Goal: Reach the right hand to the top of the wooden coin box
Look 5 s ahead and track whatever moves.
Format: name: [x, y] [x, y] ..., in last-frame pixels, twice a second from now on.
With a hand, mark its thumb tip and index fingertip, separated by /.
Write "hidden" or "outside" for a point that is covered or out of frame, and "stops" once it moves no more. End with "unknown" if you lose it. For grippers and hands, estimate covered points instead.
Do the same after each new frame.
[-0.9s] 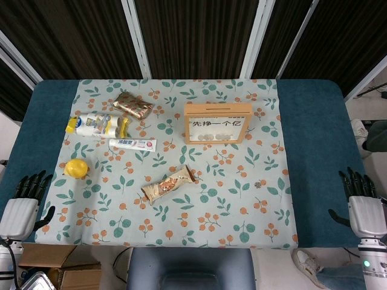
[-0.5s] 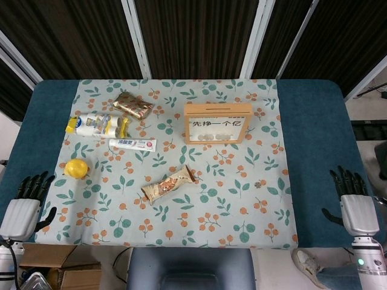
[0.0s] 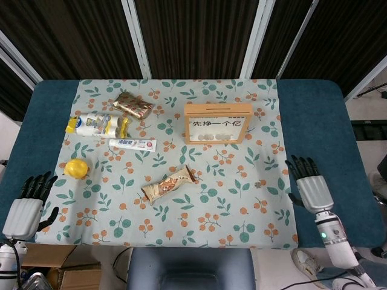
right robot hand: [289, 194]/[286, 161] [268, 190]/[262, 167] [261, 189]/[259, 179] [260, 190]/[258, 181] [259, 190]/[257, 182] [258, 188]/[256, 184] [257, 188]/[256, 182] [257, 187]/[256, 181] stops

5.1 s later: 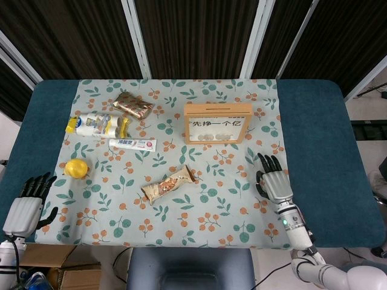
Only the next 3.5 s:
small silver coin: [258, 184] [258, 175] [256, 115] [230, 97] [220, 105] [221, 108] [218, 137] [218, 137]
left robot hand: [57, 208]/[56, 176] [54, 207]/[54, 175] [54, 207]/[53, 175] [53, 206]/[51, 175] [50, 206]/[48, 175] stops
right robot hand: [257, 184]/[258, 182] [258, 176]/[259, 173] [255, 117]/[257, 114] [230, 98]/[231, 95] [220, 106]/[221, 103] [221, 108]/[222, 105] [220, 109]/[215, 91] [253, 108]/[248, 68]

